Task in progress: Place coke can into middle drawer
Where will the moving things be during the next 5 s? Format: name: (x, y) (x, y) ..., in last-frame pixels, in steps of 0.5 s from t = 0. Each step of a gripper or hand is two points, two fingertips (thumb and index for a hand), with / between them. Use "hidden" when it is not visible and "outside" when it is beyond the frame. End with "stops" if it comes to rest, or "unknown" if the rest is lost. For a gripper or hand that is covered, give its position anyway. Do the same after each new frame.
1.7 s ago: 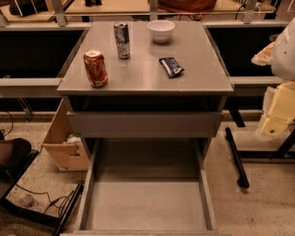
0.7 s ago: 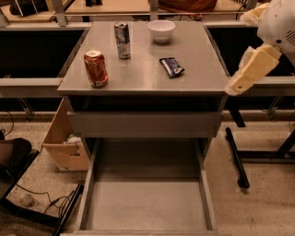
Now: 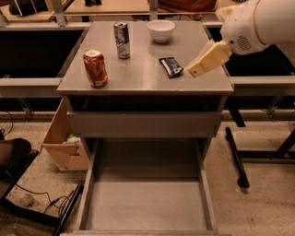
robot gripper: (189, 73)/(216, 13) (177, 74)/(205, 16) (165, 75)/(194, 19) (151, 75)/(179, 22) (133, 74)/(157, 26) (116, 73)/(137, 29) (102, 74)/(121, 34) (88, 77)/(105, 41) (82, 72)/(94, 46) (79, 65)/(85, 50) (78, 65)/(84, 50)

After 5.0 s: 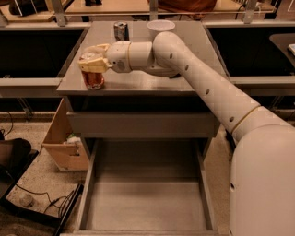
red coke can: (92, 71) (92, 70) (94, 61) (99, 53) (113, 72) (123, 112) (128, 129) (126, 138) (118, 159) (116, 172) (118, 177)
robot gripper: (78, 65)/(84, 50) (78, 64)/(84, 49) (79, 53)/(86, 38) (82, 44)/(91, 26) (91, 64)/(105, 43) (103, 106)/(115, 87) (110, 124)/(121, 107) (109, 133)/(120, 117) (101, 154)/(112, 139) (101, 168)/(111, 154) (103, 174)/(112, 160)

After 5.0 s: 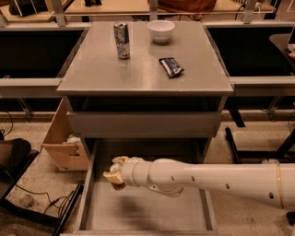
red coke can: (118, 177) (119, 179) (119, 183) (117, 188) (117, 190) (116, 190) (116, 189) (141, 195) (143, 195) (144, 194) hidden
robot gripper: (103, 174)/(112, 160) (106, 178)/(115, 164) (106, 183)/(114, 168) (105, 188)/(112, 173) (105, 190)/(112, 175) (105, 190)/(112, 174) (104, 191)/(114, 171) (102, 204)/(125, 161) (102, 203)/(125, 159) (106, 213)/(130, 167) (113, 229)/(141, 180)
human hand: (293, 57)/(289, 54) (293, 57)/(289, 54) outside outside outside outside (292, 51)/(289, 52) (293, 53)/(289, 57) stops

